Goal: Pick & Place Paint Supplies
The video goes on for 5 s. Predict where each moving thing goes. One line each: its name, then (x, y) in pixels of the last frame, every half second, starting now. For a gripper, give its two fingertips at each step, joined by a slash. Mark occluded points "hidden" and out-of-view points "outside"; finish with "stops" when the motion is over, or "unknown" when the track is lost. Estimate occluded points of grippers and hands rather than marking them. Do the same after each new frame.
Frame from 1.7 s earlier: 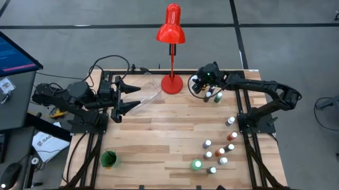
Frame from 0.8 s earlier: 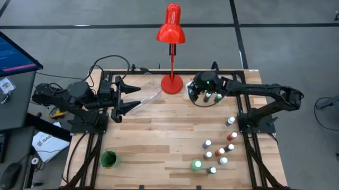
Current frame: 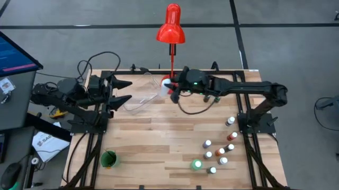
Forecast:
large white paint bottle: (165, 88) (152, 87) (150, 86) (152, 88) (153, 89) stops
robot's right gripper: (164, 84)/(166, 80) (150, 81)/(152, 77) (149, 82)/(151, 78) (152, 84)/(153, 81) (153, 84)/(155, 81) (152, 87)/(153, 84) (152, 88)/(153, 85) (153, 87)/(154, 84) (153, 88)/(156, 83) (153, 88)/(157, 80) (156, 88)/(159, 79)

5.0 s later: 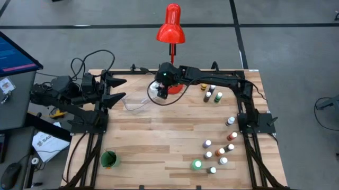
large green paint bottle: (196, 165) (196, 165) (196, 165) (196, 165) (196, 165) (196, 165) hidden hidden hidden (171, 132) (168, 122)
robot's left gripper: (127, 81)/(126, 93) (136, 88)/(135, 100) (152, 104)/(150, 115) (146, 101)/(142, 110) (132, 102)/(123, 112) (128, 100)/(118, 111) stops
robot's right gripper: (157, 87)/(160, 79) (190, 108)/(194, 99) (206, 149)/(211, 138) (210, 173)/(213, 160) (199, 169)/(201, 156) (198, 166)/(199, 154) (199, 170)/(199, 158) (197, 169)/(197, 159) (196, 166)/(197, 161) (182, 143)/(182, 138) (169, 110)/(170, 106)

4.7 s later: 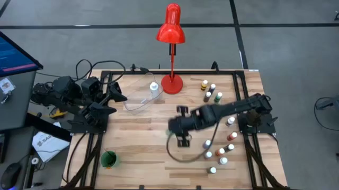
large green paint bottle: (171, 132) (167, 116) (164, 107) (164, 110) (165, 111) (165, 111) (166, 111) (166, 111) (166, 111) (166, 111) (165, 102)
robot's left gripper: (127, 100)/(117, 110) (130, 100)/(121, 111) (130, 99)/(122, 110) (131, 99)/(123, 110) (148, 95)/(150, 105) (166, 102)/(168, 112) (167, 102)/(169, 111) (165, 103)/(166, 110) (165, 104)/(166, 111) (166, 106)/(167, 109) (162, 95)/(163, 97)
robot's right gripper: (173, 129)/(173, 124) (168, 107)/(169, 103) (165, 108)/(166, 104) (162, 113)/(164, 105) (172, 102)/(174, 92) (198, 102)/(200, 90) (198, 106)/(200, 94) stops

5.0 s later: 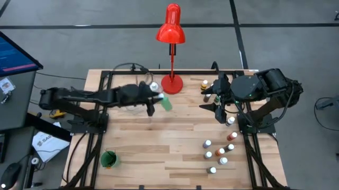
large green paint bottle: (165, 102) (151, 81) (148, 75) (149, 80) (148, 82) stops
robot's left gripper: (162, 95)/(163, 97) (143, 69)/(145, 71) (145, 67)/(148, 69) (147, 75)/(149, 76) (146, 77)/(149, 79) (146, 77)/(149, 78) (145, 75)/(151, 79) (142, 70)/(147, 75) (148, 85)/(150, 93) (174, 108)/(174, 117) (195, 125)/(193, 134)
robot's right gripper: (199, 106)/(201, 94) (198, 102)/(200, 91) (197, 103)/(199, 91) (197, 103)/(200, 91) (197, 103)/(200, 91) (197, 103)/(200, 91) (197, 103)/(200, 91) (203, 94)/(210, 86) (212, 124)/(219, 117) (221, 140)/(229, 134) (226, 143)/(233, 137)

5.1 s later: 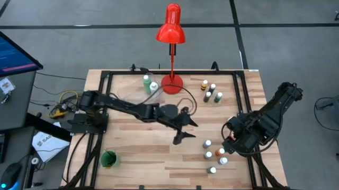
small purple paint bottle: (207, 144) (207, 144) (207, 144) (207, 144) (207, 144) (207, 144) (207, 144) (207, 143) (180, 121) (154, 99) (146, 91)
robot's left gripper: (197, 127)/(195, 136) (206, 135)/(204, 145) (210, 139)/(207, 148) (211, 138)/(209, 147) (211, 139)/(209, 148) (210, 140)/(208, 149) (210, 142)/(209, 146) (209, 141)/(209, 144) (186, 102)/(186, 106) (144, 86)/(146, 88) (143, 84)/(145, 86)

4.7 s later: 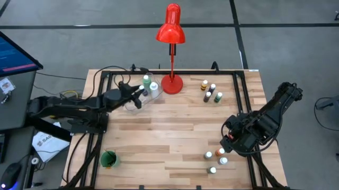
robot's left gripper: (142, 86)/(144, 88) (146, 86)/(148, 88) (148, 89)/(150, 90) (149, 89)/(151, 90) (149, 87)/(152, 90) (149, 88)/(152, 90) (151, 89)/(153, 92) (149, 87)/(153, 91) (150, 84)/(154, 90) (146, 91)/(148, 99) (145, 93)/(147, 100)
robot's right gripper: (222, 140)/(229, 134) (221, 141)/(228, 135) (221, 141)/(228, 135) (221, 142)/(228, 136) (221, 142)/(228, 136) (221, 142)/(228, 136) (220, 143)/(227, 137) (220, 143)/(227, 137) (220, 143)/(227, 137) (223, 168)/(229, 161) (226, 185)/(227, 184)

